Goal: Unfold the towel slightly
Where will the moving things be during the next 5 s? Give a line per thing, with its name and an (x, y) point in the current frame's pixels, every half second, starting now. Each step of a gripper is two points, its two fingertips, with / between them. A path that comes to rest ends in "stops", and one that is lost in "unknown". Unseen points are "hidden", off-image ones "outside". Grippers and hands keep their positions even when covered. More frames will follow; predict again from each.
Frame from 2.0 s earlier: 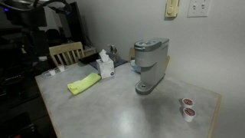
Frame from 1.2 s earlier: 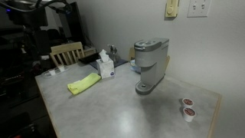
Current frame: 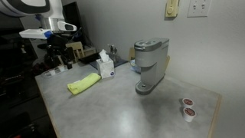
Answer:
gripper: (70, 68)/(58, 66) (71, 67)/(60, 65) (78, 73)/(69, 68) (80, 75)/(72, 70) (81, 75)/(73, 71) (84, 76)/(76, 74) (85, 77)/(77, 76) (87, 82)/(79, 81) (88, 83)/(81, 83) (90, 78)/(83, 79) (89, 77)/(83, 78)

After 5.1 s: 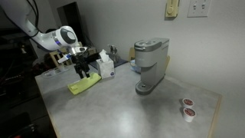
yellow-green towel: (85, 83) (85, 83) (85, 83) (85, 83) (85, 84) (85, 84) (85, 85) (85, 86) (86, 89) stops
gripper: (88, 77)/(82, 78) (87, 78)/(81, 78) (86, 80)/(82, 80) (85, 81)/(84, 81) (85, 81)/(85, 81) (87, 82)/(86, 82) (87, 84)/(87, 84) (88, 88)/(88, 87) (91, 90)/(91, 89) (91, 90)/(91, 90) (94, 89)/(89, 87)

